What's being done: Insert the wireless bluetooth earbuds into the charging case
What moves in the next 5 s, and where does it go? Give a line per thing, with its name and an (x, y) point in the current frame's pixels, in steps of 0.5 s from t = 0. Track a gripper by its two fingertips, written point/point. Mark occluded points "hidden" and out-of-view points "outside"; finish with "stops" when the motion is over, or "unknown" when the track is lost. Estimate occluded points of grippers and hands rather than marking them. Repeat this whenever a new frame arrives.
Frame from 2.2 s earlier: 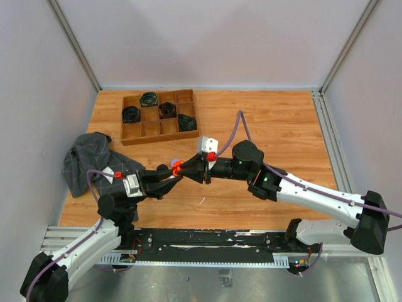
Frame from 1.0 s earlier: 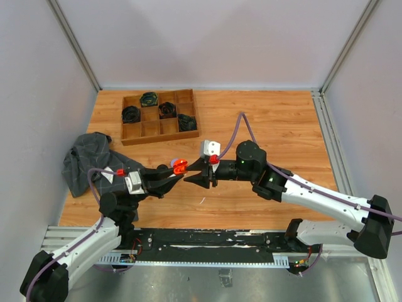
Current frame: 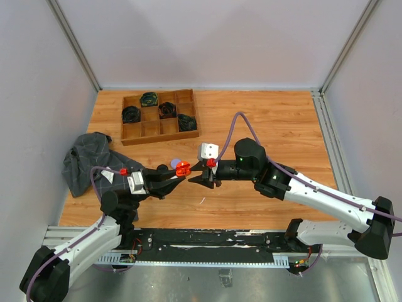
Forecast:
orange earbud: hidden hidden (236, 176) (236, 176) (236, 176) (238, 180) (242, 187) stops
robot's right gripper: (188, 180)/(189, 170) (200, 172)/(203, 163) (223, 167)/(228, 162) (227, 171)/(232, 167) (228, 174)/(233, 171) (229, 181)/(234, 177) (234, 190)/(238, 186) (236, 183)/(241, 179) (240, 184)/(245, 180) (241, 186)/(245, 183) (241, 187)/(243, 185)

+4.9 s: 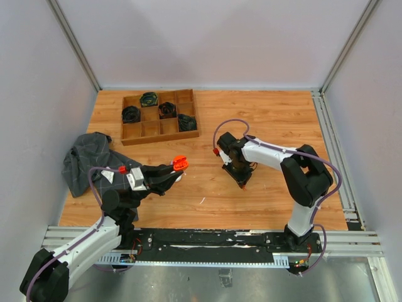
orange charging case: (180, 164) (180, 164) (180, 164) (182, 164) (182, 166) (181, 166) (182, 168) (183, 170) (187, 175) (187, 174) (187, 169)
orange earbud: (244, 188) (237, 182) (221, 160) (201, 158) (185, 164) (182, 167) (183, 169) (185, 170) (187, 176) hidden hidden
robot's left gripper: (180, 166)/(183, 170) (180, 166)/(182, 170) (179, 165)/(182, 170) (181, 166)/(184, 170) (182, 168)/(184, 173) (182, 168)/(184, 172) (180, 167)/(182, 172) (183, 171)/(185, 176) (187, 177)/(188, 182) (187, 174)/(189, 178) (186, 171)/(188, 174)
robot's right gripper: (241, 187)/(243, 185) (235, 180)/(237, 178) (218, 155)/(220, 153) (199, 154)/(200, 151) (185, 162)/(185, 159) (182, 165)/(183, 162) (183, 168)/(184, 161) (189, 180)/(191, 158) (187, 190)/(187, 166) (189, 193)/(188, 170) (197, 184)/(202, 160)

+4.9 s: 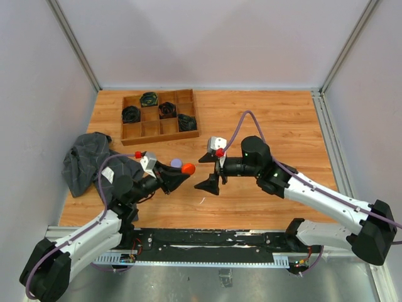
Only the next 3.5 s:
orange charging case: (188, 169) (177, 172) (164, 180) stops
robot's left gripper: (187, 171)/(189, 174) (174, 176)/(177, 175) (162, 184)/(166, 182) (162, 184)/(170, 179) (152, 180)/(168, 170) (139, 164)/(157, 155) (120, 160)/(140, 154) (119, 161)/(139, 155)
robot's right gripper: (195, 185)/(198, 161) (210, 183)/(221, 163) (215, 181)/(228, 163) (215, 180)/(229, 161) (225, 171)/(243, 159) (250, 161)/(273, 158) (275, 157)/(302, 157) (279, 158)/(305, 159)

